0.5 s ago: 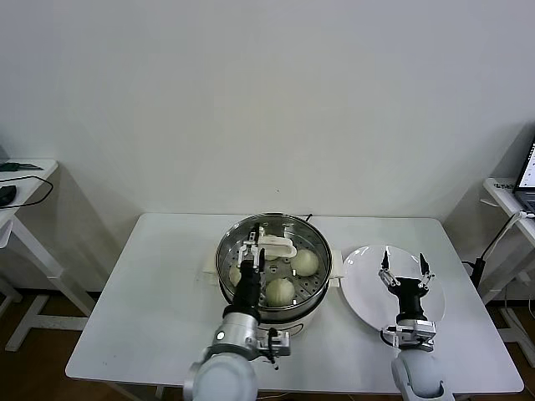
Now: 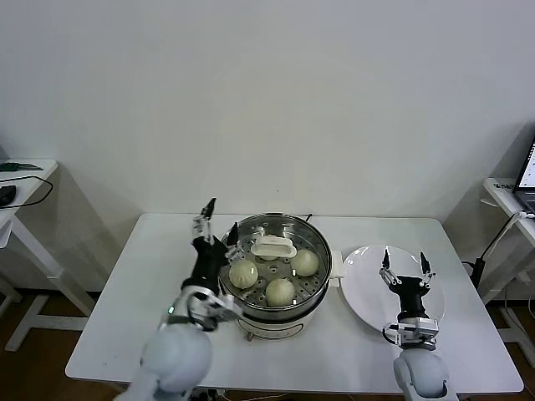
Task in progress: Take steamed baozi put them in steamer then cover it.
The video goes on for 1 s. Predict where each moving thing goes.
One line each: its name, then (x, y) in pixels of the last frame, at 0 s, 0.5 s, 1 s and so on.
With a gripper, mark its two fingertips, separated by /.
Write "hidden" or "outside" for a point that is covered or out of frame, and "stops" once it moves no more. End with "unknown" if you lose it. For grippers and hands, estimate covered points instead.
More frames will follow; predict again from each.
robot's left gripper: (219, 203)/(240, 229) (174, 218)/(206, 234) (151, 244)/(184, 253)
robot's right gripper: (425, 255)/(390, 252) (429, 258)/(394, 255) (433, 266)/(398, 262)

